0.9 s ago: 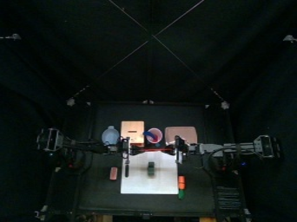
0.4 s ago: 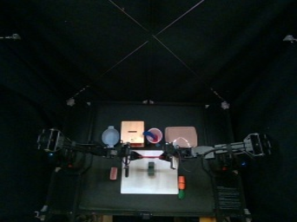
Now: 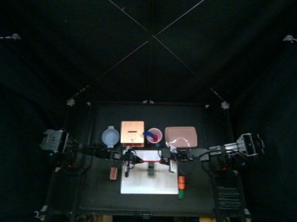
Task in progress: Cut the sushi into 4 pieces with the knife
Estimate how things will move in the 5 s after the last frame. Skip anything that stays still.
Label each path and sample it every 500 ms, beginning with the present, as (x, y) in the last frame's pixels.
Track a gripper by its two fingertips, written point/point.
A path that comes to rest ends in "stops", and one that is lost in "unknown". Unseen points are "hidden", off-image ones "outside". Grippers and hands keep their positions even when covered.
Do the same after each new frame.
red knife: (150, 161) (151, 163) (151, 164) (151, 166) (151, 163) (151, 164) (151, 167) (151, 169) (151, 169) (151, 165) (151, 170)
sushi piece with red filling: (151, 165) (151, 165) (151, 164) (152, 163) (151, 160) stops
left gripper: (143, 162)/(143, 160) (144, 164)/(144, 162) (145, 165)/(145, 163) (145, 166)/(145, 164) (146, 163)/(146, 161) (145, 165)/(145, 163) (145, 168)/(145, 166) (144, 170)/(144, 168) (144, 170)/(144, 168) (145, 166)/(145, 164) (144, 171)/(144, 169)
right gripper: (158, 162)/(158, 160) (160, 164)/(160, 162) (160, 165)/(160, 164) (160, 167)/(160, 165) (160, 164)/(160, 162) (160, 166)/(160, 164) (160, 169)/(160, 167) (160, 170)/(160, 168) (160, 170)/(160, 168) (160, 167)/(160, 165) (160, 171)/(160, 169)

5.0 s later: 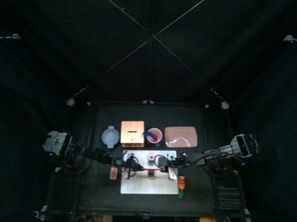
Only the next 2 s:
dark green sushi piece: (151, 172) (151, 171) (151, 169) (151, 167) (151, 166)

